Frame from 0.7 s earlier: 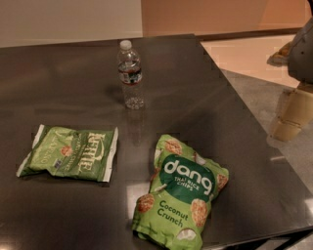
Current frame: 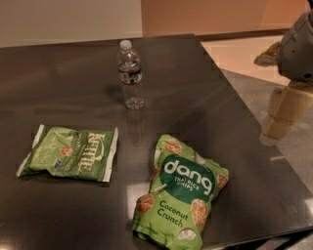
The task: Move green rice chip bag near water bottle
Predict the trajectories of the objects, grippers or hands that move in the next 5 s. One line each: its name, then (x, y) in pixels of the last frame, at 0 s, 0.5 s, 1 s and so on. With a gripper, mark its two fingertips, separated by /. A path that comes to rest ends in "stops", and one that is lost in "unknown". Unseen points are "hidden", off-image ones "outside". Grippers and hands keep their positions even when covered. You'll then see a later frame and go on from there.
green Dang rice chip bag: (179, 193) (179, 193) (179, 193) (179, 193) (178, 193) (177, 193) (176, 192) (186, 172) (187, 144) (184, 124) (178, 117)
robot gripper: (255, 62)/(266, 143) (219, 73)/(249, 154) (188, 91)/(237, 172) (169, 120)/(229, 198) (167, 137)/(220, 201) (174, 149)/(211, 193) (180, 160)/(202, 185) (194, 145)/(200, 152) (194, 120)/(199, 125) (192, 102)/(196, 106) (188, 96)/(192, 100)

